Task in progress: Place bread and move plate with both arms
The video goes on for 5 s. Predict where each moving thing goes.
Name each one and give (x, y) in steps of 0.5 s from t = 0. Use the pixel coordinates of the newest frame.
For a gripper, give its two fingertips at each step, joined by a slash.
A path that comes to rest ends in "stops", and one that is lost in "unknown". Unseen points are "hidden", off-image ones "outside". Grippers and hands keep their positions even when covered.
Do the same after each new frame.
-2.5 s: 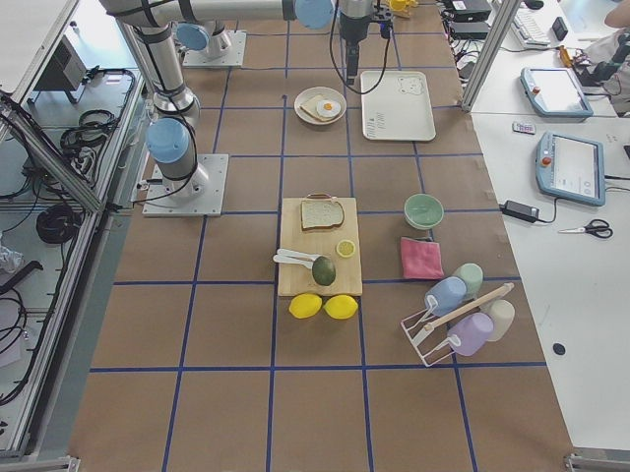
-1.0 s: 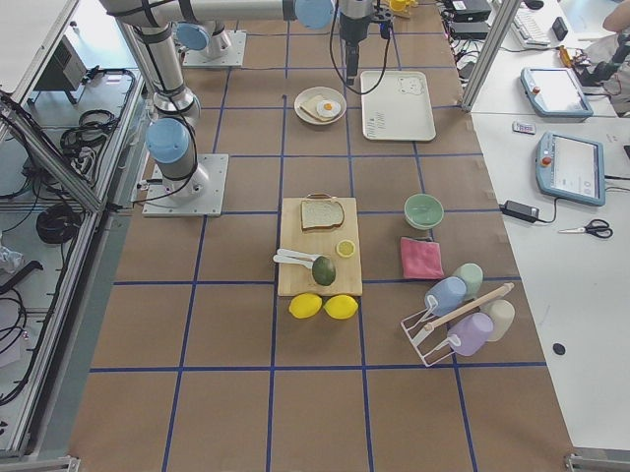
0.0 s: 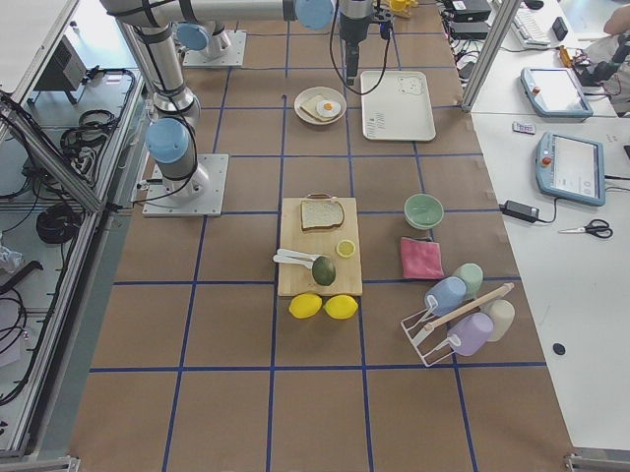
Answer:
robot's right gripper: (349, 66)/(350, 85) (349, 67)/(350, 86) (349, 69)/(349, 87) (349, 77)/(348, 96) (348, 120)/(346, 141) (341, 157)/(337, 175) (334, 184)/(331, 197) (336, 197)/(333, 210) (335, 201)/(333, 212) (334, 204)/(333, 210) (335, 206)/(335, 206)

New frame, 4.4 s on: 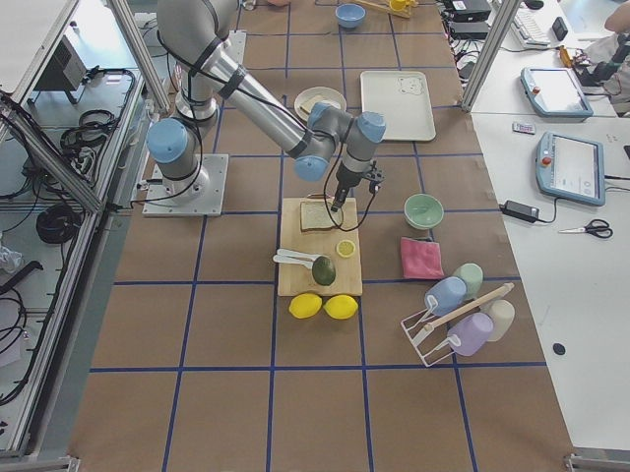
bread slice with dark crust: (322, 215) (323, 216) (326, 207) (331, 192) (329, 159) (326, 138) (324, 118) (321, 98) (323, 98) stops
robot's right gripper: (334, 204)/(333, 210) (334, 206)/(334, 207) (340, 201)/(340, 201) (343, 175)/(343, 175) (342, 142)/(341, 142) (335, 104)/(335, 104) (329, 84)/(329, 84) (335, 86)/(334, 86) (335, 86)/(335, 86) (348, 89)/(339, 94) (352, 91)/(342, 100)

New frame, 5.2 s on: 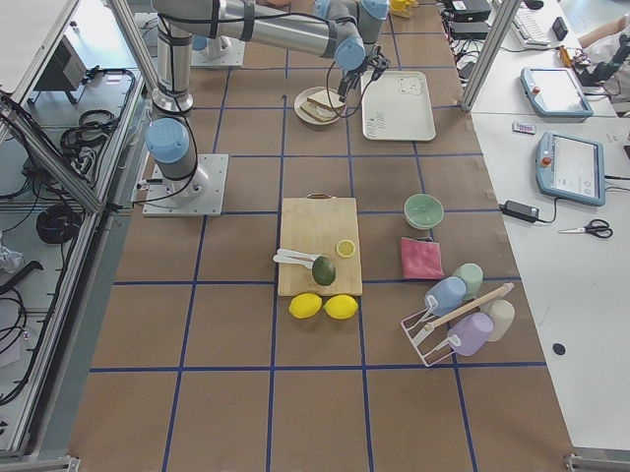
bread slice with dark crust: (326, 100) (326, 100) (326, 100) (326, 100) (326, 100) (326, 100) (331, 98) (337, 94) (355, 85) (372, 76) (382, 82)
round cream plate: (320, 106) (320, 106) (320, 106) (320, 106) (320, 106) (320, 106) (324, 104) (330, 101) (348, 92) (366, 83) (375, 89)
bread slice with fried egg: (320, 108) (320, 108) (320, 108) (320, 108) (320, 108) (320, 108) (324, 106) (330, 103) (348, 94) (366, 85) (375, 91)
robot's left gripper: outside/(328, 0) (319, 4)/(326, 17) (311, 36)/(322, 47) (305, 66)/(316, 76) (306, 79)/(317, 88) (307, 85)/(313, 90) (311, 88)/(312, 89) (320, 79)/(320, 80) (333, 67)/(334, 68) (358, 64)/(358, 65) (379, 75)/(379, 75)
robot's right gripper: (353, 89)/(342, 101) (351, 84)/(345, 102) (338, 73)/(339, 93) (339, 70)/(342, 91) (344, 69)/(346, 90) (343, 74)/(344, 95) (343, 75)/(345, 96) (344, 75)/(346, 95) (343, 71)/(344, 92) (339, 76)/(339, 96) (335, 76)/(336, 96)

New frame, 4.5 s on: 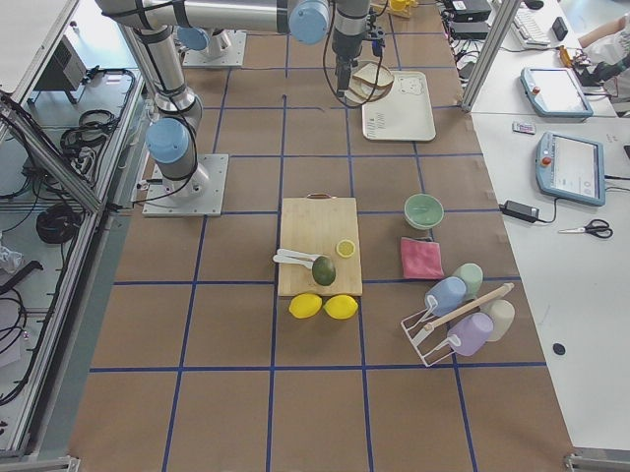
bread slice with dark crust: (373, 76) (382, 83) (391, 90) (398, 95) stops
round cream plate: (367, 83) (375, 90) (384, 97) (390, 102) stops
bread slice with fried egg: (367, 85) (375, 92) (384, 99) (390, 104) stops
robot's left gripper: (359, 65)/(360, 65) (379, 76)/(380, 76) (379, 83)/(380, 84) (379, 78)/(383, 81) (376, 54)/(386, 61) (362, 28)/(372, 37) (338, 0)/(343, 11) outside outside stops
robot's right gripper: (338, 76)/(339, 96) (335, 76)/(336, 96) (337, 75)/(338, 95) (334, 66)/(336, 86) stops

